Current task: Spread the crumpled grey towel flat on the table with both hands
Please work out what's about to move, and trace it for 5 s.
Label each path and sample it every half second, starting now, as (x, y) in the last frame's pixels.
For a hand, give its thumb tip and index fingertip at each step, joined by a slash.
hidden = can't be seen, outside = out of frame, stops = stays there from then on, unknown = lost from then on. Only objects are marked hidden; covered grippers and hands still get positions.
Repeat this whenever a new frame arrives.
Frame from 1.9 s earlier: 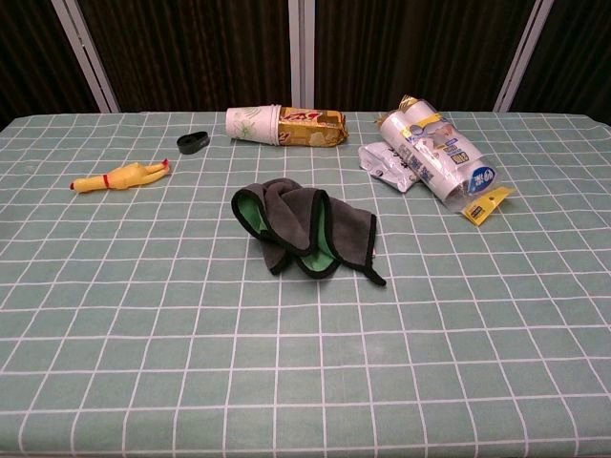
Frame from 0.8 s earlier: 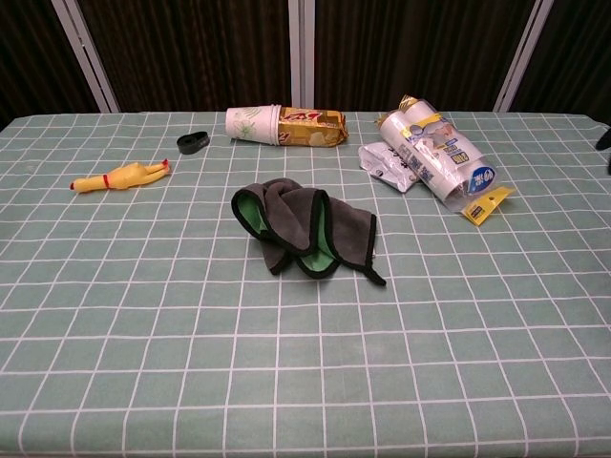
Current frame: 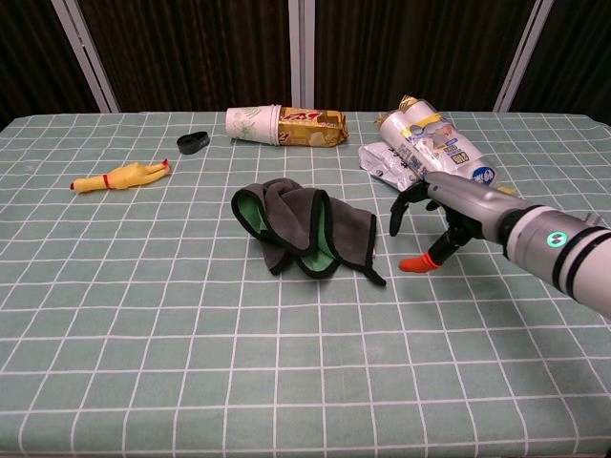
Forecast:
grey and green towel: (305, 227) (305, 227) (304, 226) (304, 224) (305, 222) (304, 219) (300, 215) (297, 202) (283, 189) (267, 181) (241, 186)
left hand: outside outside outside outside outside outside outside outside (117, 204)/(137, 153) (160, 223)/(173, 177) (161, 203)/(158, 178)
right hand: (401, 265)/(392, 234) (355, 273)/(349, 242) (350, 269)/(348, 244) (347, 260)/(347, 242) (346, 251)/(347, 237) (344, 236)/(345, 223) (344, 206)/(345, 194) (324, 156)/(325, 141) (295, 118)/(297, 103) (266, 100)/(270, 84) (236, 98)/(242, 82)

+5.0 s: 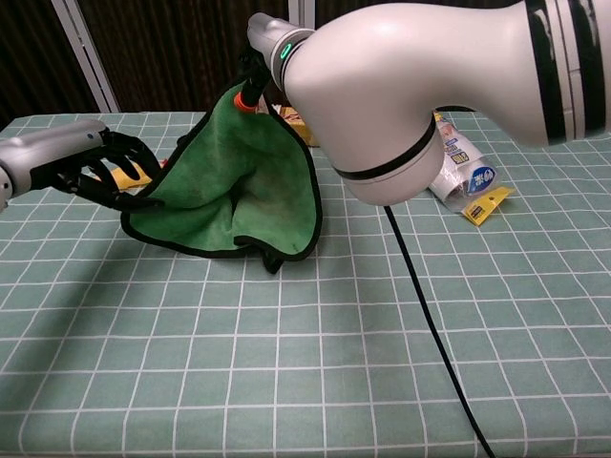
grey and green towel: (241, 186) (233, 186) (235, 185) (236, 183) (228, 171) (234, 122) (226, 103) (215, 88) (229, 140) (230, 194) (234, 232)
left hand: (161, 203)/(158, 178) (141, 227)/(137, 186) (135, 211)/(130, 188) (127, 191)/(122, 183) (123, 158)/(123, 147) (99, 70)/(103, 57) (83, 37)/(86, 24) (78, 19)/(82, 17) (105, 110)/(105, 99) (105, 178)/(106, 169) (112, 236)/(112, 228)
right hand: (236, 98)/(242, 82) (237, 98)/(243, 82) (246, 98)/(252, 81) (255, 96)/(261, 79) (272, 87)/(279, 70) (295, 23)/(298, 5) (304, 8)/(305, 0) (300, 13)/(301, 10) (319, 81)/(319, 64) (334, 159)/(330, 144) (321, 226)/(317, 213)

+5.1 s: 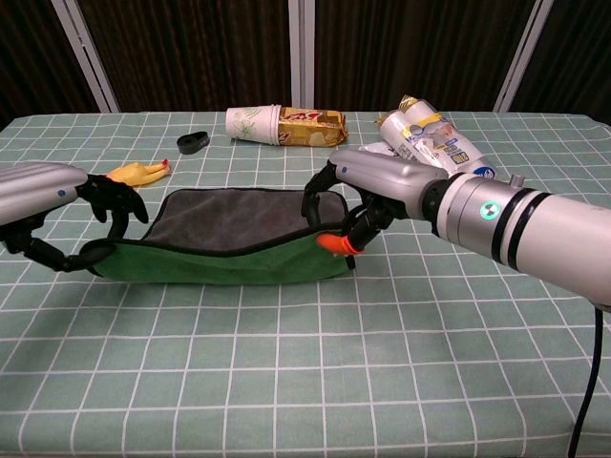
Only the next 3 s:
grey and green towel: (235, 239) (240, 251) (239, 258) (240, 263) stops
left hand: (114, 247)/(114, 239) (112, 294)/(131, 270) (119, 301)/(149, 260) (109, 277)/(140, 237) (101, 246)/(129, 200) outside outside
right hand: (318, 239)/(314, 226) (314, 280)/(309, 268) (319, 300)/(316, 287) (351, 317)/(308, 238) (434, 244)/(398, 150) (531, 181)/(506, 114) outside

